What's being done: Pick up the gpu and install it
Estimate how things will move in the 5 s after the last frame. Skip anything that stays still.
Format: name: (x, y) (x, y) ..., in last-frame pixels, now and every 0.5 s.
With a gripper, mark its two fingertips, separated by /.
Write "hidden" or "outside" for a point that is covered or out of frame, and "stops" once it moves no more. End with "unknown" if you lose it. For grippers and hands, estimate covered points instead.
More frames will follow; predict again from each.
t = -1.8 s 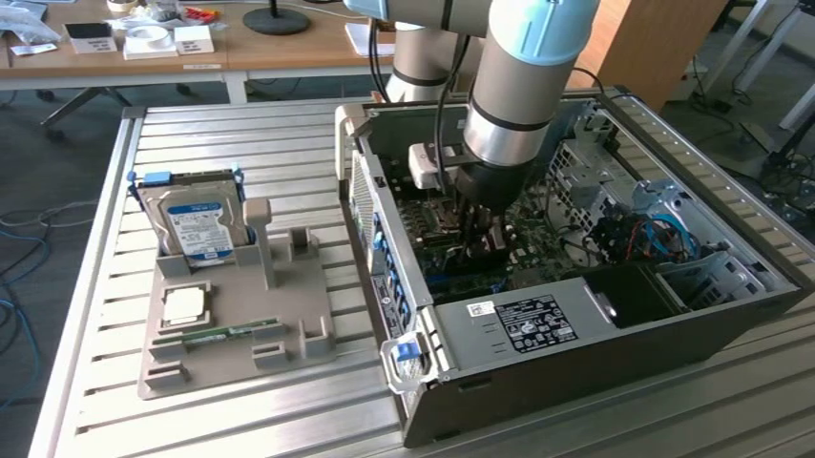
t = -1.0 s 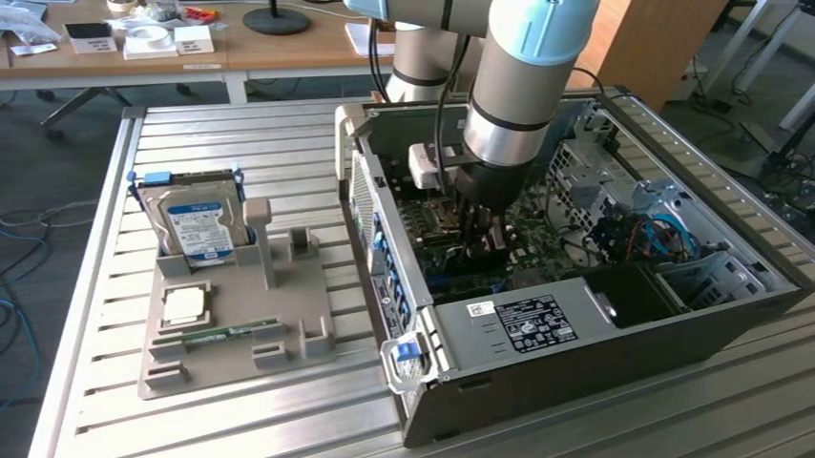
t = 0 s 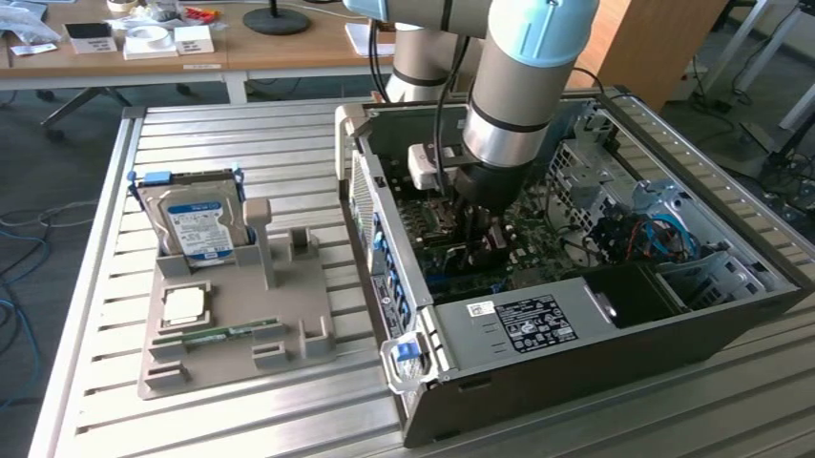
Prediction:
gripper: (459, 240)/(468, 266) (459, 239)/(469, 265) (462, 231)/(472, 257) (464, 222)/(474, 248) (467, 214)/(477, 240) (468, 208)/(479, 235) (468, 208)/(479, 234) (468, 208)/(479, 234) (469, 209)/(479, 234) (471, 217)/(475, 227) (473, 222)/(474, 222)

